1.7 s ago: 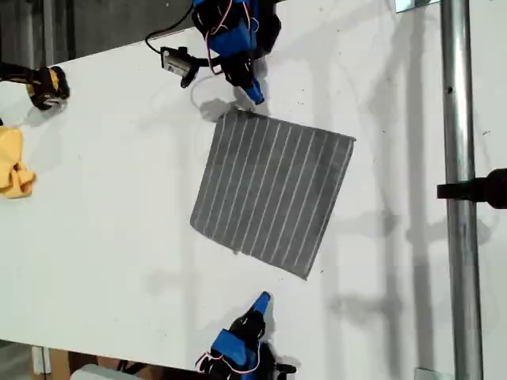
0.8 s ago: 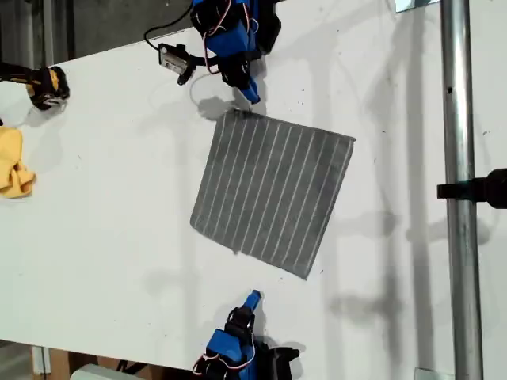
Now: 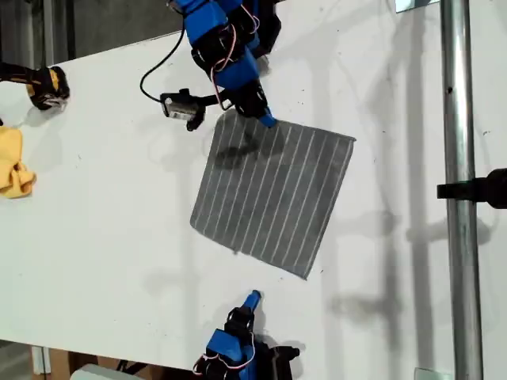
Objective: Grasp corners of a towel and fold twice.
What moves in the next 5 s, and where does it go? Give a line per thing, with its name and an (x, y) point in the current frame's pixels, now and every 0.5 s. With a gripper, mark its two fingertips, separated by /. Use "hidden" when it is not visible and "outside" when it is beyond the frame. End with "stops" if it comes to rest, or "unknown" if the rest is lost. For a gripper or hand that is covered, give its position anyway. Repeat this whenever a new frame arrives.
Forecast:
robot's left gripper: (258, 290)/(258, 291) (259, 290)/(259, 291) (263, 292)/(263, 292) (263, 292)/(263, 292) (263, 292)/(263, 292) (263, 292)/(263, 292) (264, 280)/(264, 281) (295, 259)/(294, 259) (300, 262)/(285, 272) (303, 258)/(288, 269) (302, 252)/(300, 254)
robot's right gripper: (269, 121)/(269, 121) (327, 123)/(327, 123) (325, 124)/(341, 144) (324, 130)/(339, 152) (328, 131)/(335, 142) (328, 131)/(328, 131) stops

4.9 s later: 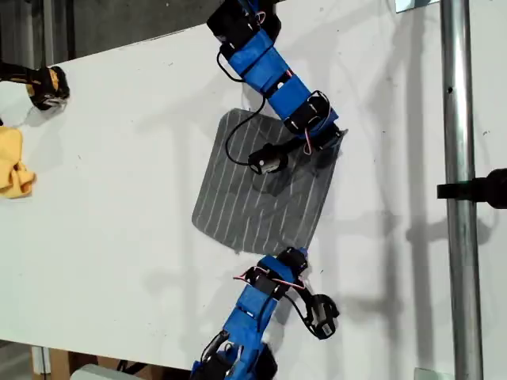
gray striped towel: (266, 186) (274, 189) (283, 192) (264, 184) (253, 174) (248, 169) (251, 175) (252, 178) (252, 181) stops
robot's left gripper: (302, 252)/(300, 255) (311, 263)/(310, 264) (318, 276)/(317, 277) (274, 260)/(273, 261) (231, 243)/(230, 244) (217, 236)/(216, 237) (235, 241)/(234, 242) (251, 243)/(251, 244) (245, 254)/(231, 269) (247, 280)/(239, 291) (261, 287)/(260, 292)
robot's right gripper: (326, 131)/(326, 131) (327, 127)/(327, 128) (341, 127)/(342, 128) (287, 109)/(287, 110) (251, 92)/(251, 92) (233, 84)/(233, 85) (257, 97)/(257, 98) (275, 105)/(275, 106) (266, 88)/(268, 107) (266, 77)/(262, 95) (272, 86)/(266, 105)

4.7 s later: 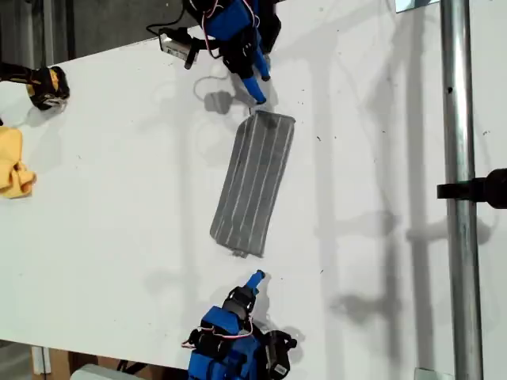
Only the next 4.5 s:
gray striped towel: (253, 183) (252, 183) (252, 182) (252, 181) (251, 174) (249, 172) (246, 176) (244, 191) (243, 199) (243, 199)
robot's left gripper: (258, 281)/(252, 291) (260, 287)/(260, 292) stops
robot's right gripper: (266, 79)/(261, 98) (278, 84)/(272, 108) (271, 108)/(265, 135) (261, 112)/(260, 117) (253, 113)/(253, 113) (246, 101)/(246, 102) (228, 162)/(227, 163) (227, 198)/(227, 198) (230, 209)/(229, 221) (208, 153)/(208, 153)

